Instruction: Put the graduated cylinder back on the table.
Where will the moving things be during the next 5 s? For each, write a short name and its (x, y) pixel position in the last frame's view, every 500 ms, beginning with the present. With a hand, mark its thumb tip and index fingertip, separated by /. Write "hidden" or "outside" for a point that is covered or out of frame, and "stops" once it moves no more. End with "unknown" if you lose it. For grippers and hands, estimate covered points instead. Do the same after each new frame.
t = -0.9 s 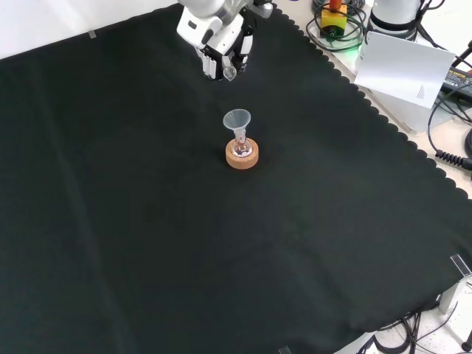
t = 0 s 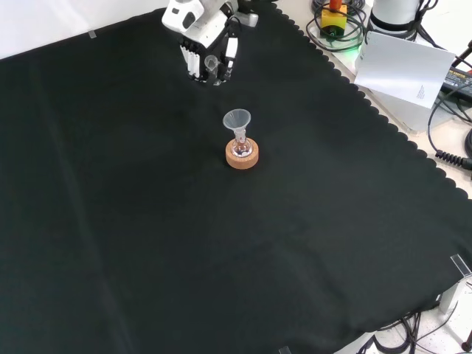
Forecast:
clear glass graduated cylinder: (214, 69) (205, 76) (195, 83) (193, 87) (192, 92) (192, 93) (191, 94) (190, 94) stops
white five-fingered robot hand: (224, 78)/(206, 77) (215, 85)/(197, 84) (205, 91)/(187, 91) (201, 96)/(185, 94) (201, 100)/(184, 99) (200, 100)/(184, 100) (199, 102)/(183, 101) (198, 102)/(182, 102) stops

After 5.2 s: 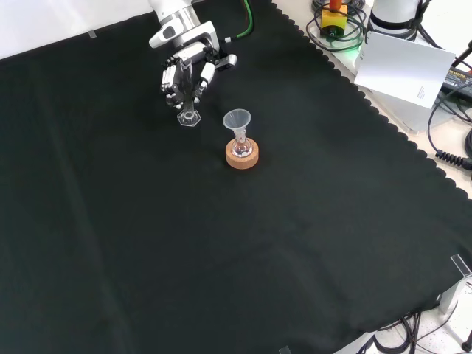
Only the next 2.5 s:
white five-fingered robot hand: (195, 100)/(178, 104) (192, 92)/(170, 97) (198, 87)/(163, 91) (197, 80)/(150, 79) (193, 67)/(145, 63) (192, 48)/(144, 39)

